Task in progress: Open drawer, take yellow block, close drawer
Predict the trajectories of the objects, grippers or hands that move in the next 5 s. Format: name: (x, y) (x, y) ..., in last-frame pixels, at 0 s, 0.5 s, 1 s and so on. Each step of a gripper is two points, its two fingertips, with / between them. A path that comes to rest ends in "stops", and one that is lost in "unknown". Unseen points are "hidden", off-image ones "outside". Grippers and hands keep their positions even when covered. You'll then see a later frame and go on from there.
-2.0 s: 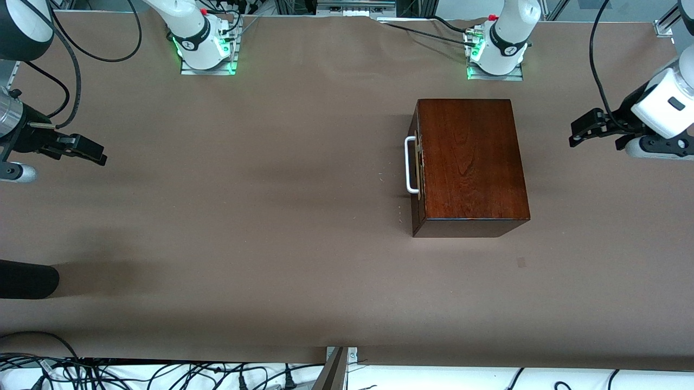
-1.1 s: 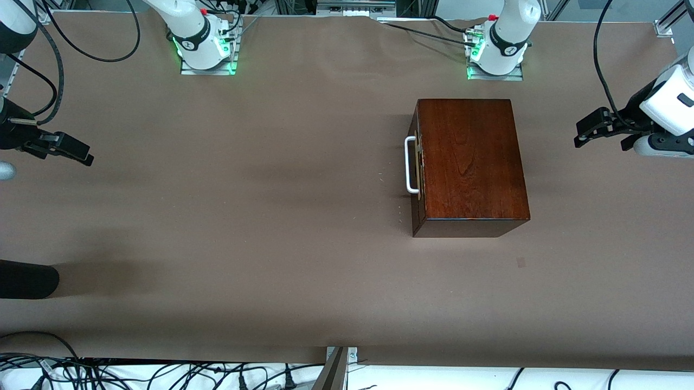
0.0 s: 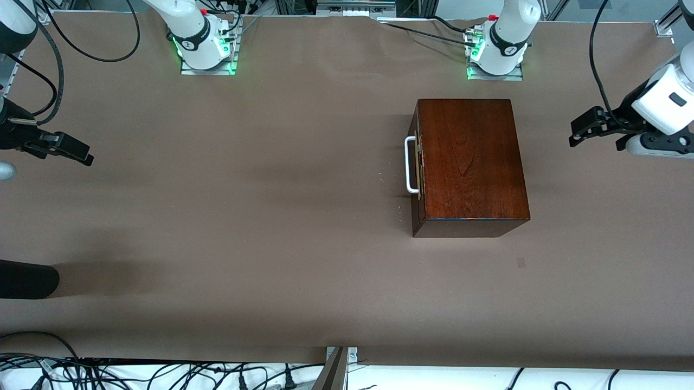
wooden drawer with white handle: (458, 166) (458, 166) (458, 166) (458, 166) (458, 166) (458, 166) (458, 166) (457, 166) (449, 166) (441, 166) (433, 166)
robot's left gripper: (572, 142)/(616, 145) (536, 144)/(578, 150) (465, 134)/(507, 136) (393, 135)/(430, 136) (370, 154)/(402, 158) (378, 163)/(409, 166) (383, 167)/(413, 168) (378, 169)/(409, 170) (378, 171)/(408, 171) (368, 165)/(398, 164) (351, 165)/(381, 163)

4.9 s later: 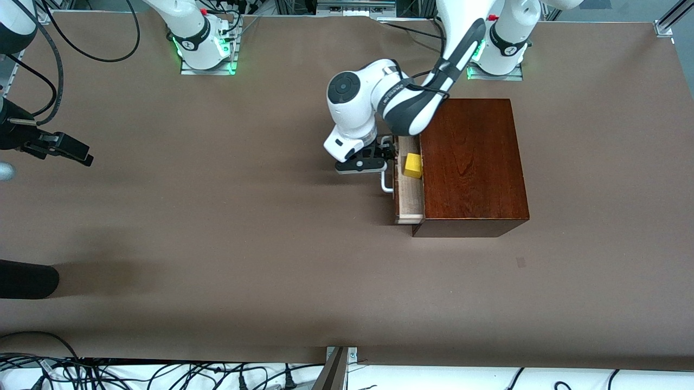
wooden drawer with white handle: (434, 166) (425, 166) (418, 166) stops
yellow block: (414, 165) (406, 165) (399, 165) stops
robot's left gripper: (354, 165)/(383, 163) (340, 164)/(369, 162) (339, 158)/(369, 155) (335, 151)/(365, 148) (345, 136)/(379, 129) (396, 131)/(435, 122) (483, 132)/(527, 128) (574, 141)/(619, 141) (589, 146)/(634, 145) (603, 149)/(648, 147) (603, 150)/(647, 149)
robot's right gripper: (48, 156)/(89, 162) (48, 156)/(89, 162) (48, 156)/(89, 162) (48, 156)/(90, 162) (56, 157)/(97, 162) (105, 157)/(147, 156) (159, 151)/(199, 144) (233, 144)/(270, 127) (300, 123)/(333, 100) (353, 126)/(379, 100) (372, 147)/(393, 120)

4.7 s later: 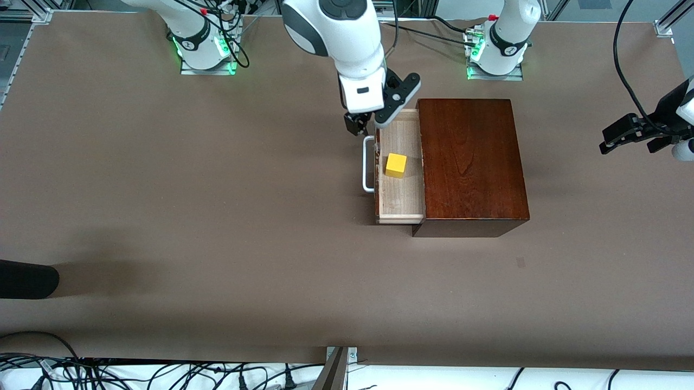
robot's right gripper: (365, 134)/(388, 107) (377, 154)/(396, 127) (380, 164)/(397, 138) (383, 171)/(400, 146) (392, 175)/(407, 151) (395, 175)/(408, 150) (393, 177)/(405, 154) (396, 173)/(403, 159) (394, 171)/(401, 156) (393, 160)/(401, 145) (353, 170)/(366, 154)

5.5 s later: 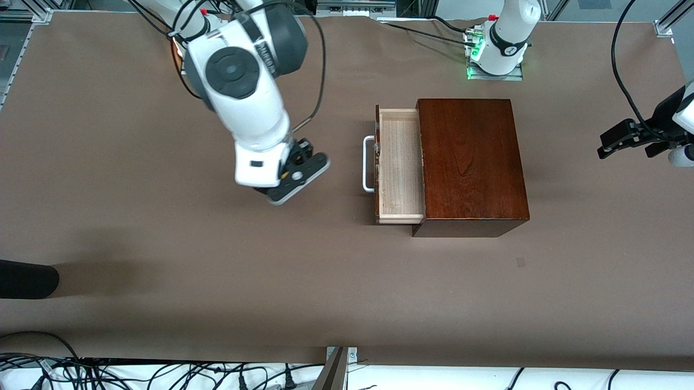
yellow block: hidden (220, 195) (206, 194) (181, 191) (168, 188) (166, 187) (166, 188) (171, 189) (179, 191) (183, 192) (186, 193)
robot's left gripper: (602, 154)/(646, 152) (600, 154)/(645, 152) (599, 154)/(644, 153) (598, 154)/(643, 153) (596, 154)/(641, 153) (590, 154)/(634, 153) (561, 164)/(605, 165) (504, 153)/(547, 151) (417, 143)/(454, 132) (369, 145)/(401, 128) (336, 159)/(362, 139)
robot's right gripper: (282, 190)/(300, 176) (226, 204)/(246, 194) (193, 200)/(212, 194) (170, 196)/(188, 193) (157, 192)/(175, 191) (157, 189)/(174, 188) (157, 191)/(174, 192) (162, 191)/(178, 193) (170, 193)/(186, 195) (173, 195)/(190, 196) (173, 197)/(197, 197)

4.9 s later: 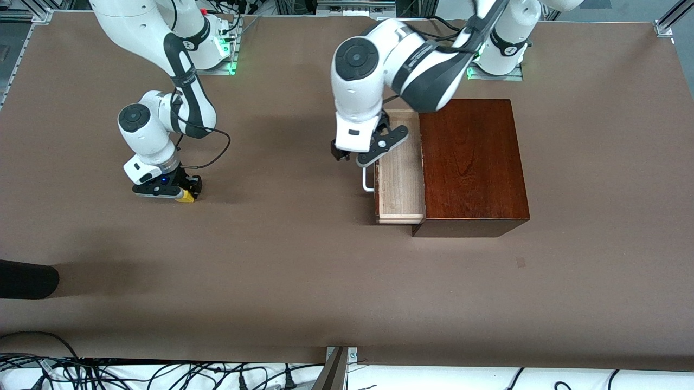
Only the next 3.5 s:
wooden drawer with white handle: (414, 166) (414, 166) (414, 166) (414, 166) (438, 166) (456, 166) stops
robot's left gripper: (347, 155)/(375, 136) (323, 164)/(344, 142) (332, 162)/(340, 153) (356, 175)/(357, 175) (377, 175)/(377, 175) (400, 177)/(400, 177) (398, 168)/(406, 161) (458, 150)/(493, 138)
robot's right gripper: (175, 195)/(194, 197) (176, 202)/(204, 201) (154, 200)/(185, 197) (128, 193)/(163, 188) (113, 187)/(150, 181) (95, 184)/(134, 179) (56, 151)/(98, 150) (49, 146)/(91, 146)

